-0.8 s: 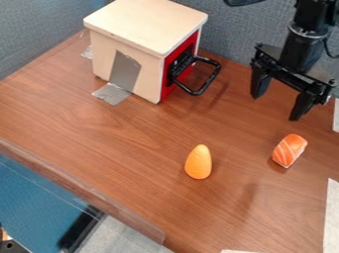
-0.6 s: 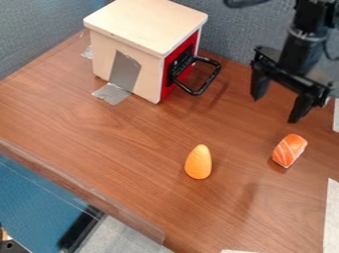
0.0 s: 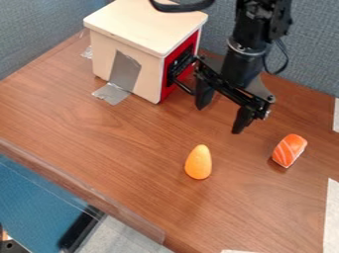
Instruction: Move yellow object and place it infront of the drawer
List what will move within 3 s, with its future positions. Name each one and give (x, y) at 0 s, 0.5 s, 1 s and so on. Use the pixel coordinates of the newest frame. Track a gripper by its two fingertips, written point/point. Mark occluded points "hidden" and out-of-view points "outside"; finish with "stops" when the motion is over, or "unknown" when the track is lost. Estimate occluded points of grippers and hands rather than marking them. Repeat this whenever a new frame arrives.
yellow-orange toy cone: (199, 163) (199, 163) (199, 163) (203, 155) (247, 120) (245, 114) (238, 117)
black robot gripper: (199, 109)/(235, 133) (186, 135)/(218, 161) (183, 149)/(207, 172) (189, 148)/(209, 166) (231, 117)/(254, 131) (232, 111)/(253, 124) (224, 111)/(249, 128)

